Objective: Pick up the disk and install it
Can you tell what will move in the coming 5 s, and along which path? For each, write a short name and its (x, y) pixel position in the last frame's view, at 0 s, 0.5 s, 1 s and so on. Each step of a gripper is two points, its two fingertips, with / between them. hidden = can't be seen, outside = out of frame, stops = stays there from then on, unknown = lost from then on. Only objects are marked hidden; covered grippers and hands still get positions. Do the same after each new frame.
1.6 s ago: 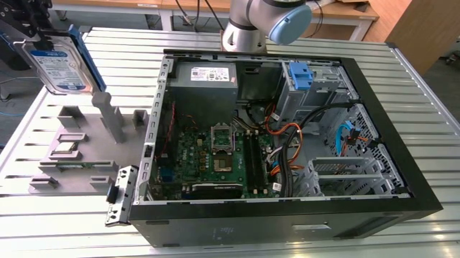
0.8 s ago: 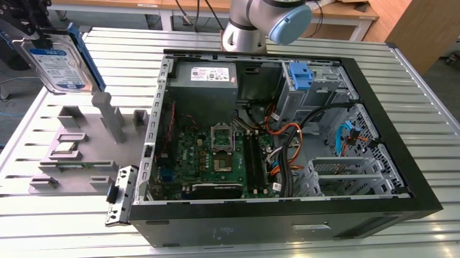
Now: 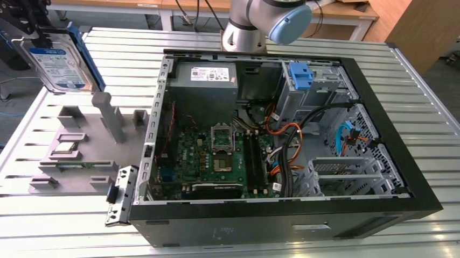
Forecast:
gripper: (50, 37)/(44, 47) (50, 37)/(44, 46) (49, 35)/(43, 45) (49, 35)/(43, 45) (49, 34)/(43, 44) (48, 34)/(43, 44) (48, 33)/(42, 43) (48, 33)/(42, 42) (47, 32)/(41, 42) (46, 30)/(40, 39) (45, 28)/(39, 38)

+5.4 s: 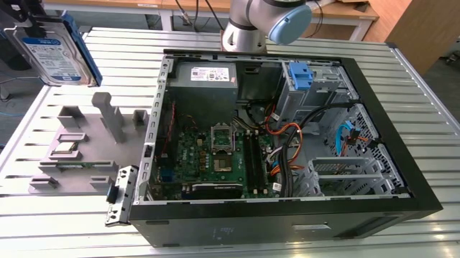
hard disk in blue caddy: (55, 53) (55, 52) (54, 51) (54, 51) (53, 50) (52, 49) (52, 49) (51, 48) (51, 48) stops
gripper: (44, 27)/(38, 36) (44, 26)/(38, 36) (43, 25)/(37, 35) (43, 24)/(36, 34) (41, 23)/(35, 33) (41, 22)/(35, 32) (40, 22)/(34, 31) (40, 21)/(33, 30) (39, 20)/(33, 30) stops

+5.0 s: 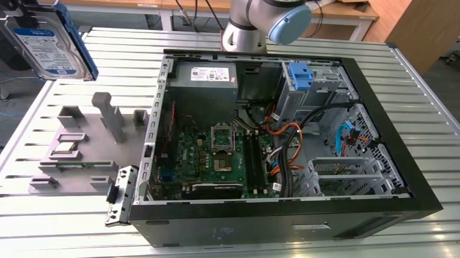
hard disk in blue caddy: (49, 45) (48, 43) (47, 41) (45, 38) (43, 34) (42, 32) (40, 29) (40, 28) (39, 26) stops
gripper: (37, 17)/(30, 27) (36, 16)/(29, 25) (34, 12)/(27, 22) (32, 8)/(25, 18) (29, 4)/(22, 14) (27, 1)/(20, 10) outside/(19, 8) outside/(18, 6) outside/(17, 4) stops

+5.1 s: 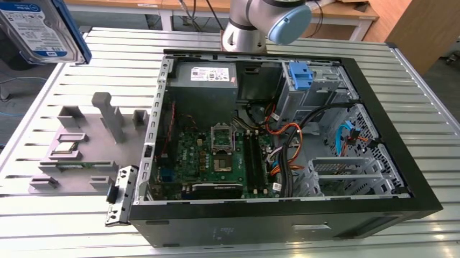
hard disk in blue caddy: (37, 24) (37, 22) (36, 21) (36, 20) (35, 19) (34, 18) (33, 16) (33, 15) stops
gripper: outside/(14, 1) outside outside outside outside outside outside outside outside stops

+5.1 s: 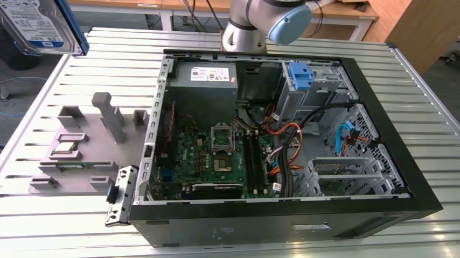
hard disk in blue caddy: (33, 11) (37, 11) (42, 11) (47, 12) (51, 12) (56, 12) (59, 12) (62, 12) (65, 12) stops

